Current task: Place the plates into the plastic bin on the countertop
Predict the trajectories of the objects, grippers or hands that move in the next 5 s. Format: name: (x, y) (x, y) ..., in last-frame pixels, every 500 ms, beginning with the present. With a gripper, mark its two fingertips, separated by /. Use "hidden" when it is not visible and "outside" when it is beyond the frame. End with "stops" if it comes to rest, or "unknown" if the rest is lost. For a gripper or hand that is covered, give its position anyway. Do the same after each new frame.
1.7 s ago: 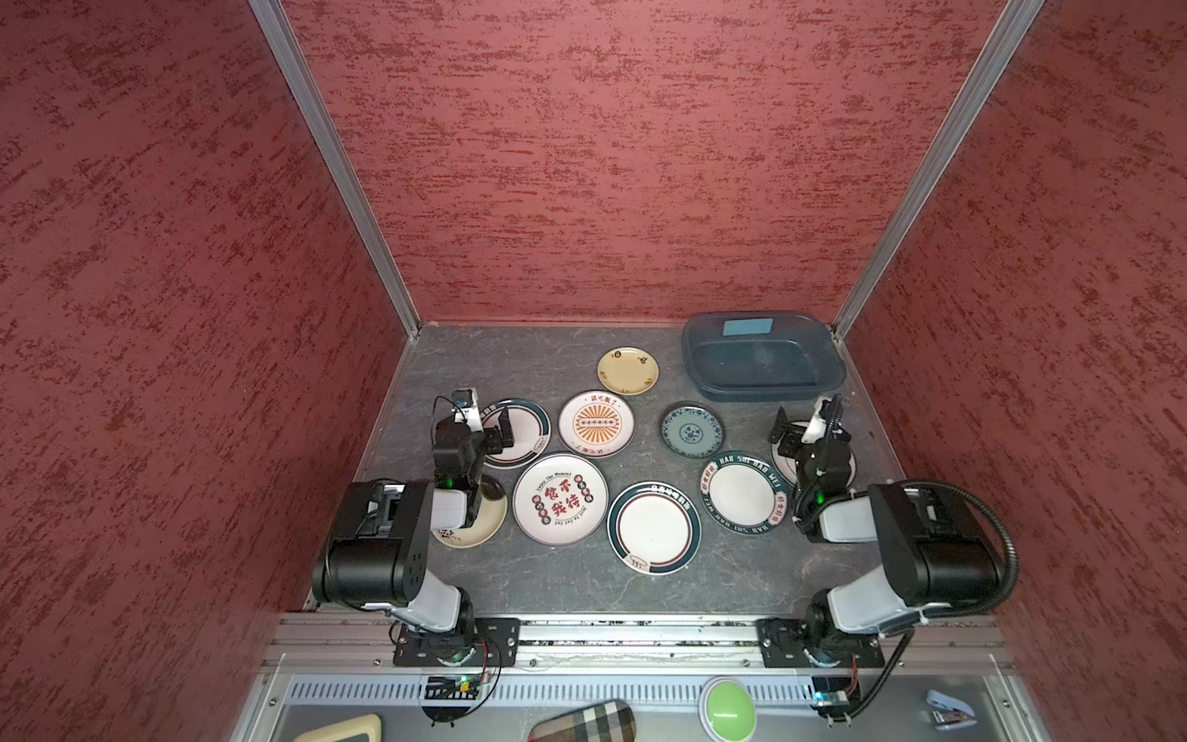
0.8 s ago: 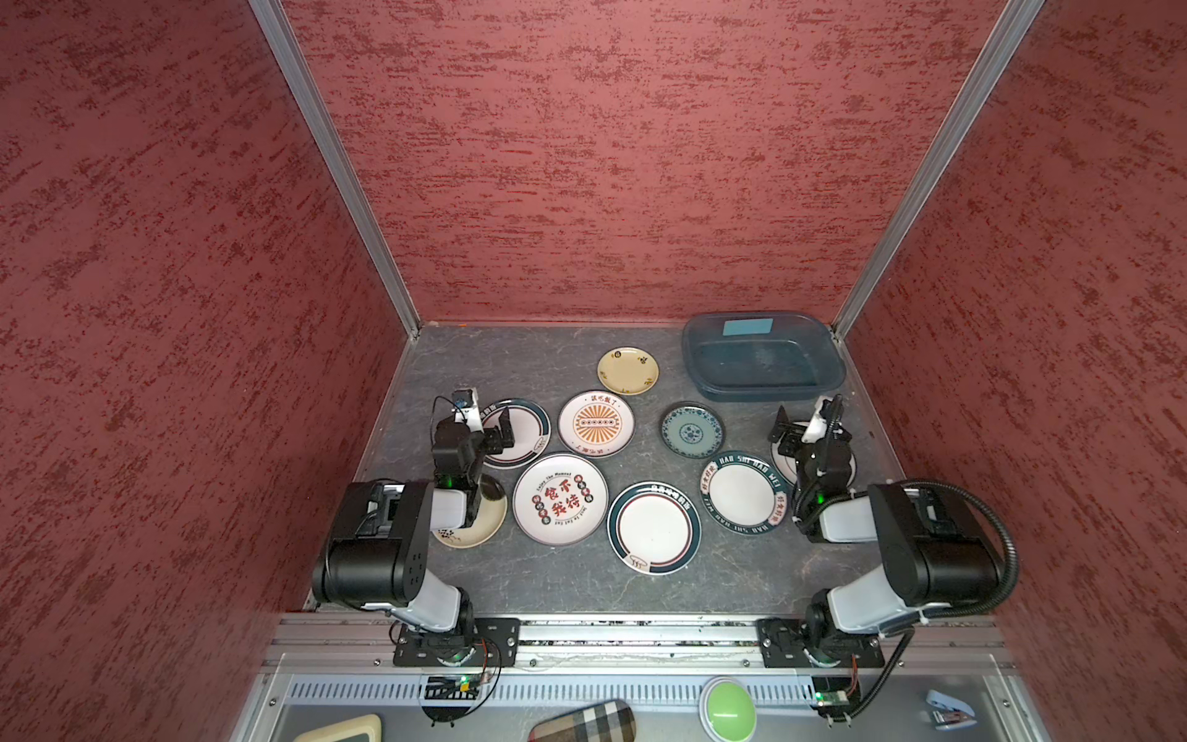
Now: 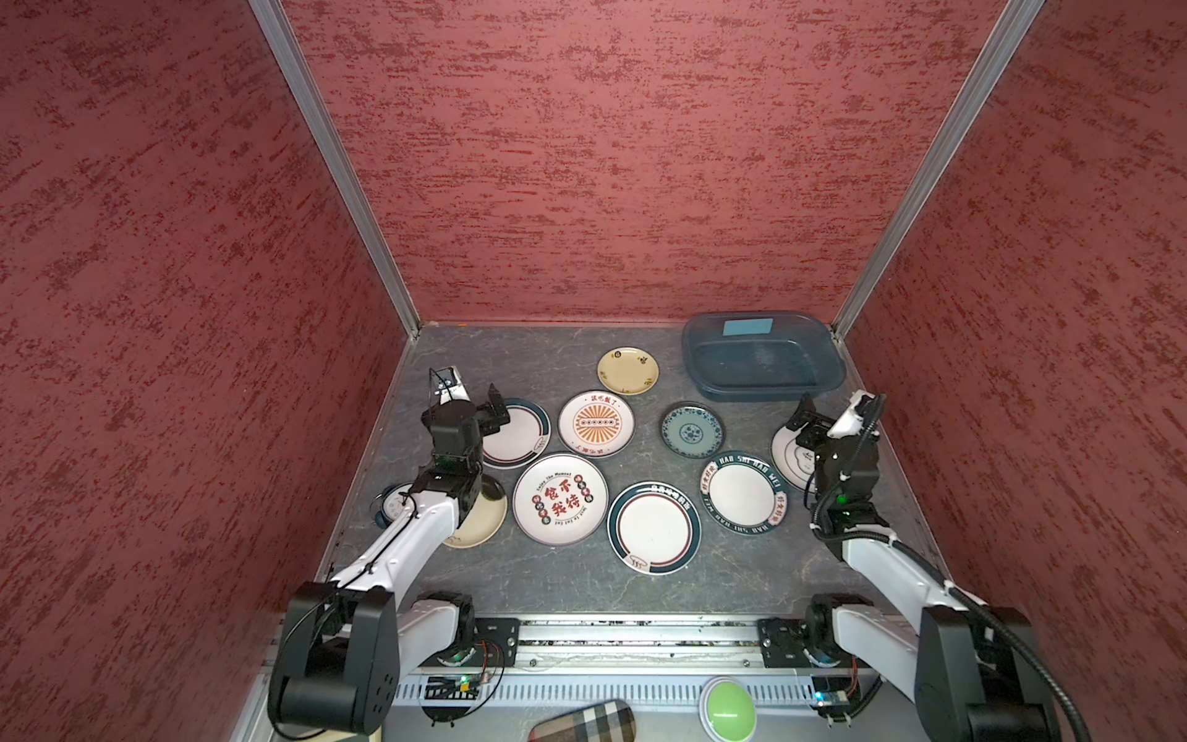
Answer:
robot's left gripper: (446, 401)/(492, 387) (467, 464)/(513, 445) (484, 505)/(525, 479) (502, 537)/(534, 506) (515, 537)/(534, 515) (518, 530)/(527, 518) (518, 522)/(521, 519) (519, 523)/(520, 522) (520, 523)/(520, 522) (520, 514)/(520, 513) (524, 501)/(524, 500)
robot's right gripper: (807, 395)/(851, 414) (796, 407)/(835, 430) (770, 417)/(807, 436) (753, 427)/(787, 446) (750, 432)/(782, 452) (750, 435)/(782, 456) (753, 434)/(784, 456) (753, 435)/(784, 458) (750, 434)/(780, 457) (735, 428)/(760, 450) (721, 422)/(743, 441)

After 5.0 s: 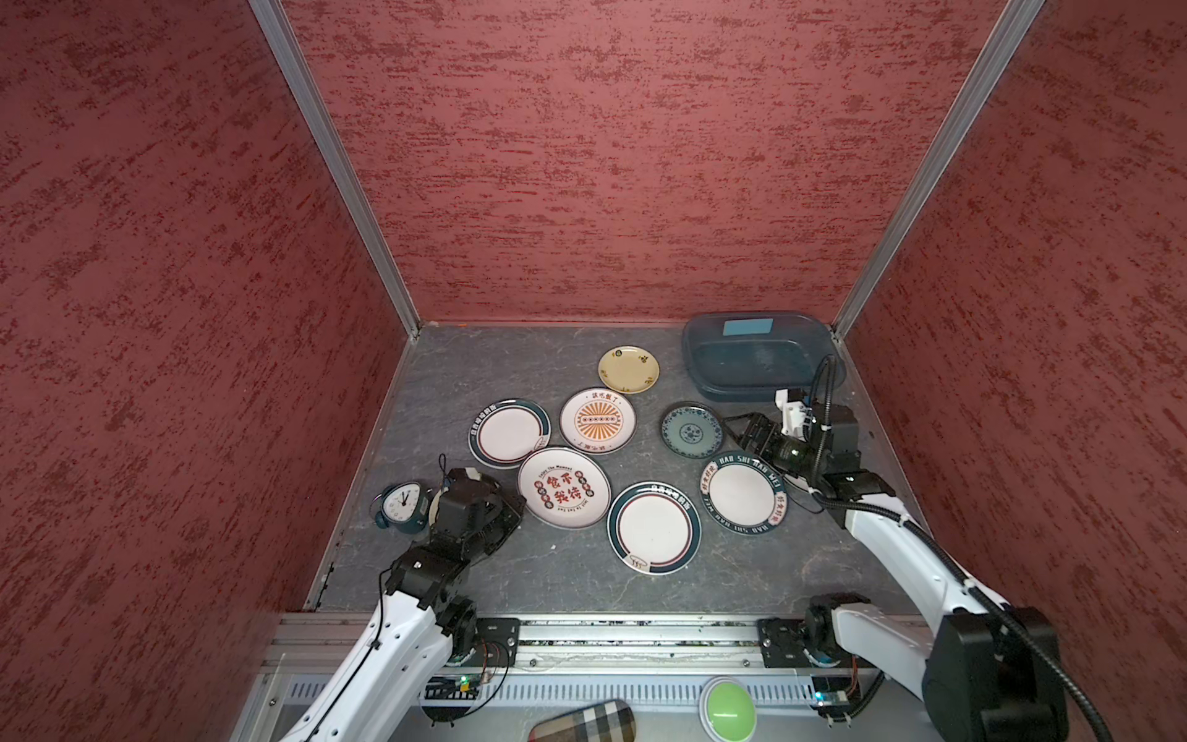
robot's left gripper: (524, 501)/(524, 500) (522, 482)/(522, 481) (517, 483)/(524, 475) (528, 530)/(540, 512) (525, 535)/(535, 518) (526, 521)/(532, 508) (515, 544)/(527, 527) (523, 540)/(533, 523) (529, 529)/(535, 516) stops
robot's right gripper: (721, 422)/(743, 441) (712, 418)/(733, 435) stops

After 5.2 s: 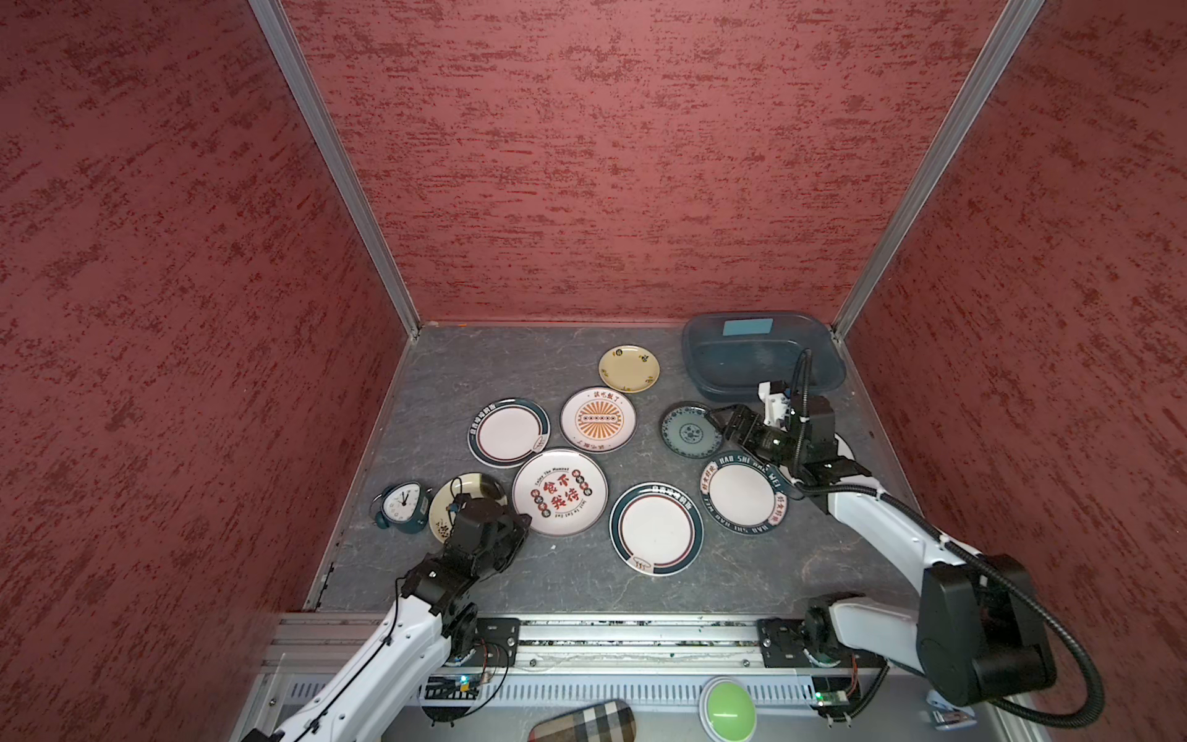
white plate with red characters: (560, 492) (565, 481) (584, 458) (618, 438) (655, 426) (674, 418) (694, 396) (729, 362) (743, 362) (737, 364) (733, 367)
robot's left gripper: (529, 521)/(530, 520) (529, 505)/(530, 504) (546, 480)/(547, 478) (593, 431)/(595, 430) (620, 429)/(621, 428) (629, 429)/(636, 424) (575, 410)/(601, 390) (542, 416)/(573, 400) (529, 416)/(563, 403) (528, 430)/(560, 416) (526, 427)/(558, 413)
robot's right gripper: (706, 414)/(728, 433) (706, 413)/(727, 432) (703, 405)/(719, 424) (703, 414)/(715, 431) (705, 415)/(714, 428) (710, 424)/(711, 425) (730, 395)/(731, 396) (777, 361)/(778, 362) (784, 361)/(785, 362) (775, 365)/(776, 366) (765, 361)/(782, 374)

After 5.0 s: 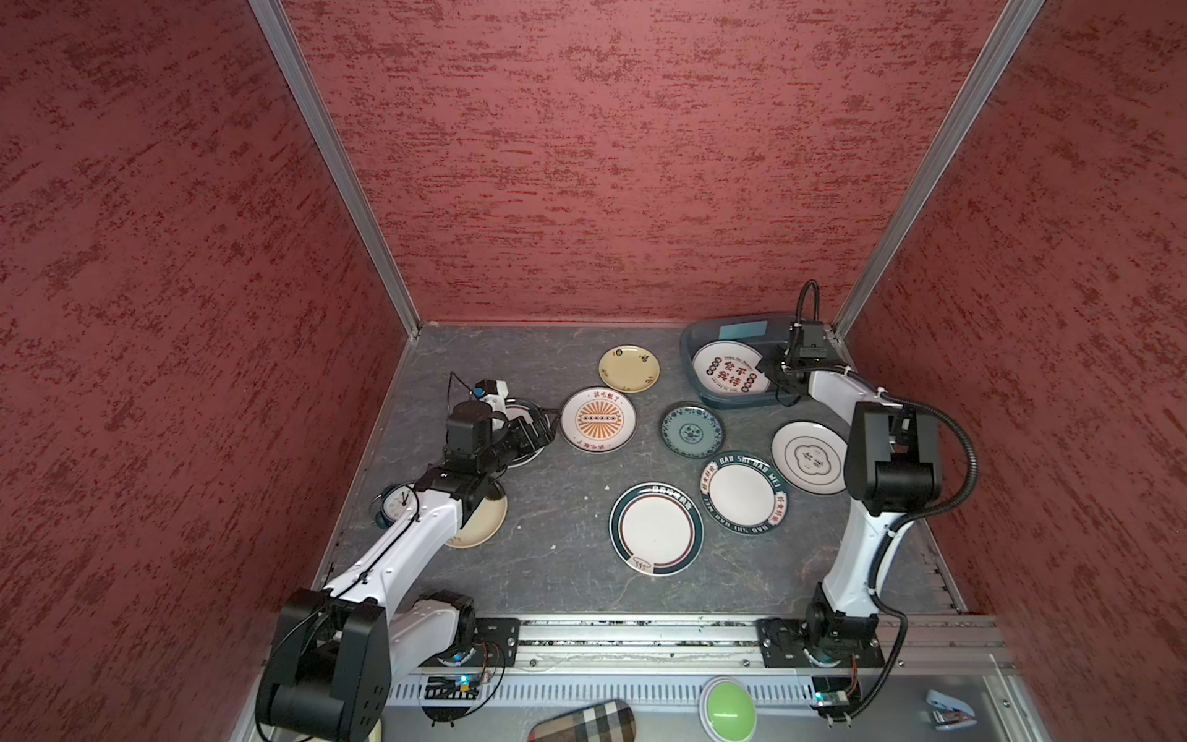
robot's left gripper: (526, 427)/(558, 413) (514, 433)/(547, 416) (514, 437)/(547, 419) (520, 448)/(550, 425) (516, 458)/(544, 430) (512, 475)/(538, 442) (517, 480)/(539, 445) (522, 477)/(536, 449) (525, 463)/(530, 449) (532, 451)/(534, 444) (520, 456)/(523, 448)
robot's right gripper: (765, 361)/(781, 374) (786, 328)/(812, 347) (786, 404)/(816, 427) (763, 422)/(792, 442) (761, 427)/(790, 445) (755, 429)/(783, 446) stops

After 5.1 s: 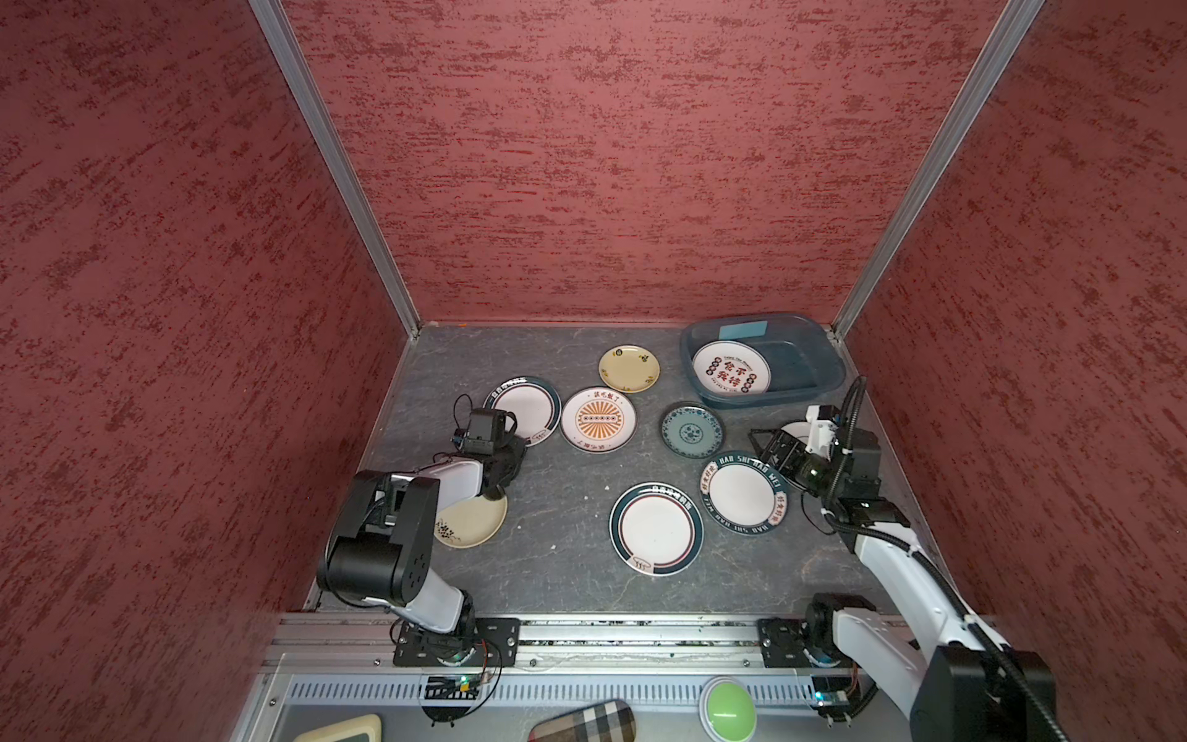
plate with green and red rim: (521, 410) (519, 406) (517, 406) (518, 405) (522, 400) (525, 396) (525, 394) (526, 390) (527, 387) (562, 395) (608, 415)
robot's left gripper: (518, 456)/(521, 447) (517, 448)/(521, 439) (516, 443)/(520, 434) (507, 441)/(510, 433) (508, 430)/(510, 425) (507, 423)/(508, 420) (504, 419)/(505, 417) (504, 419)/(505, 418) (500, 410)/(501, 409) (532, 415)/(533, 413) (578, 431)/(579, 430)
robot's right gripper: (750, 433)/(778, 450) (750, 434)/(778, 451) (750, 435)/(778, 453) (750, 435)/(778, 454) (750, 436)/(779, 454) (751, 435)/(780, 454) (752, 435)/(780, 454) (751, 434)/(779, 452) (748, 430)/(773, 449) (732, 418)/(751, 437) (695, 416)/(714, 430)

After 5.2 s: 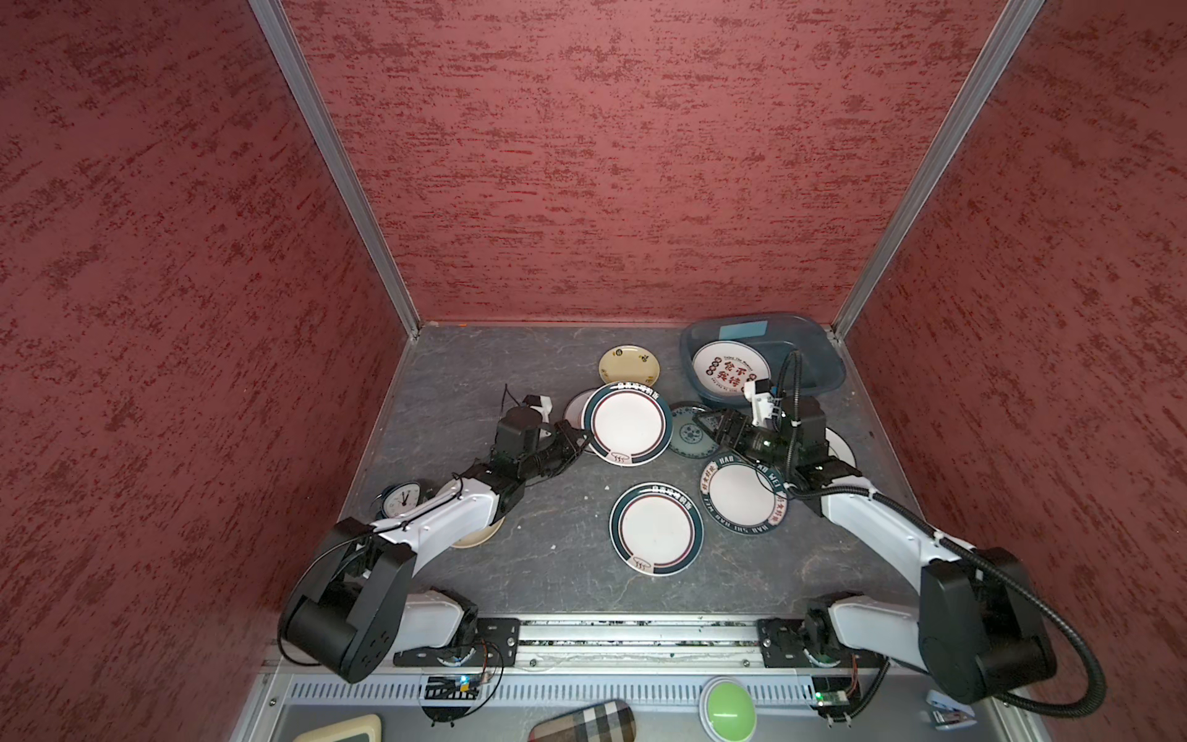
plate with green and red rim: (627, 423) (650, 427) (661, 427) (674, 408) (704, 375) (736, 347) (738, 346) (737, 352) (734, 354) stops
robot's left gripper: (591, 435)/(592, 434) (617, 437)/(618, 436) (626, 436)/(626, 435) (609, 431)/(632, 413) (582, 422)/(609, 407) (579, 407)/(605, 398) (561, 401)/(586, 394) (558, 407)/(582, 398) stops
robot's right gripper: (694, 417)/(712, 431) (694, 421)/(706, 430) (699, 426)/(700, 426) (707, 432)/(708, 432) (745, 360)/(746, 360) (772, 354)/(773, 354) (772, 344)/(773, 344) (767, 351)/(768, 351) (762, 352)/(763, 352) (758, 358)/(762, 362) (750, 358)/(769, 371)

